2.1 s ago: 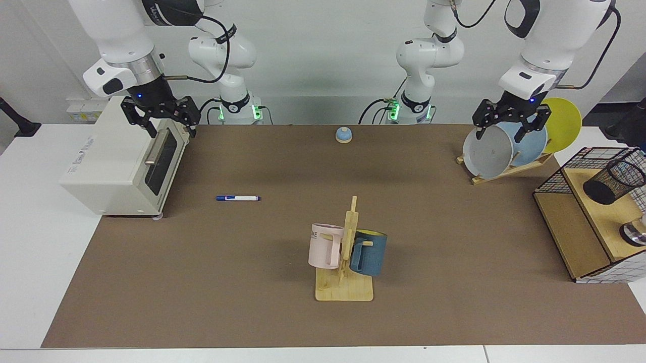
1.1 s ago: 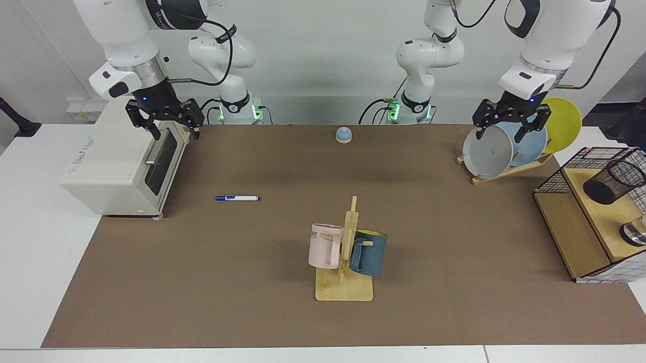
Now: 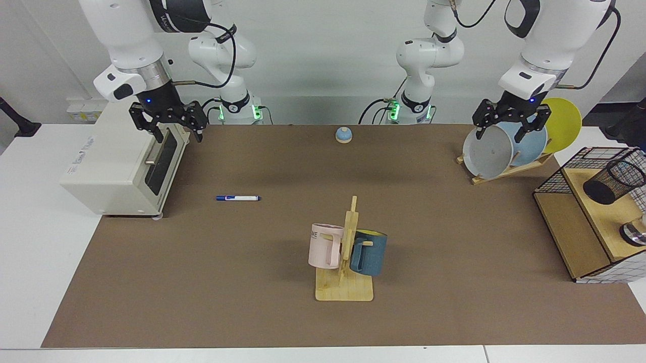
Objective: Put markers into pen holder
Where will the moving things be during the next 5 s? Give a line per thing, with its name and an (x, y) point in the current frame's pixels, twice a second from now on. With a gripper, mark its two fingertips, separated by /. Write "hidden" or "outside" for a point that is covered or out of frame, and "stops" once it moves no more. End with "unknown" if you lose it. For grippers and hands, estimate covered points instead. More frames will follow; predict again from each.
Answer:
robot's right gripper: (163, 141)/(199, 140) (168, 148)/(204, 144) (179, 161)/(212, 161) (195, 174)/(223, 181) (199, 180)/(225, 189) (203, 185)/(230, 192) (207, 195)/(235, 186) (215, 210)/(234, 190) (219, 214)/(230, 192) (215, 209)/(225, 188) (216, 202)/(219, 198)

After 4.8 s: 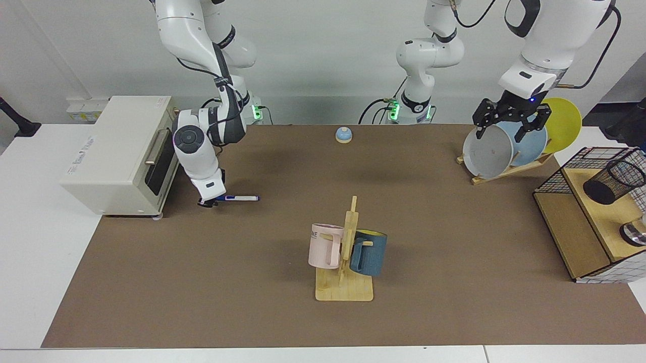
blue and white marker: (238, 198) (239, 203) (251, 204) (277, 198) (293, 190) (310, 181) (331, 171) (350, 157) (357, 150) stops
robot's left gripper: (479, 137)/(516, 140) (479, 137)/(516, 140) (479, 137)/(516, 140) (477, 137)/(514, 140) (455, 135)/(491, 141) (427, 124)/(454, 146) (396, 123)/(407, 147) (376, 137)/(383, 160) (369, 140)/(373, 164) (366, 147)/(368, 164) (367, 154)/(368, 160)
robot's right gripper: (215, 205)/(220, 194) (217, 201)/(219, 197) (229, 203)/(231, 199) (252, 197)/(254, 193) (271, 187)/(274, 182) (285, 181)/(288, 177) (308, 169)/(311, 165) (323, 158)/(325, 154) (332, 152)/(334, 147) stops

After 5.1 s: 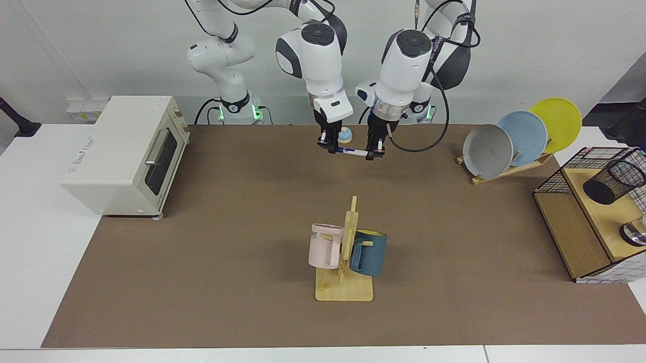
blue and white marker: (356, 152) (358, 157) (375, 165) (402, 171) (445, 175) (513, 171) (574, 166) (622, 167) (645, 170) (640, 174) (628, 183)
robot's left gripper: (368, 154)/(368, 160) (372, 156)/(373, 161) (386, 161)/(387, 166) (417, 166)/(419, 171) (459, 169)/(462, 174) (533, 164)/(535, 169) (605, 156)/(606, 161) outside outside outside outside
robot's right gripper: (332, 152)/(335, 148) (318, 163)/(331, 144) (268, 182)/(292, 165) (214, 179)/(245, 169) (196, 160)/(230, 158) (179, 135)/(216, 134) (172, 137)/(208, 137) stops

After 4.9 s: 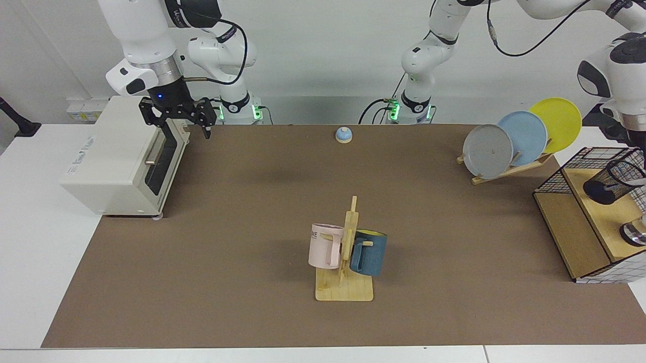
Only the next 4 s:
robot's left gripper: outside outside (586, 151)/(623, 169) (519, 156)/(561, 165) (490, 154)/(528, 157) (479, 147)/(514, 148) (473, 139)/(509, 139) (470, 133)/(506, 133) (471, 132)/(507, 132)
robot's right gripper: (171, 137)/(207, 137) (171, 137)/(207, 137) (171, 137)/(207, 137) (171, 137)/(207, 137) (158, 135)/(194, 136) stops

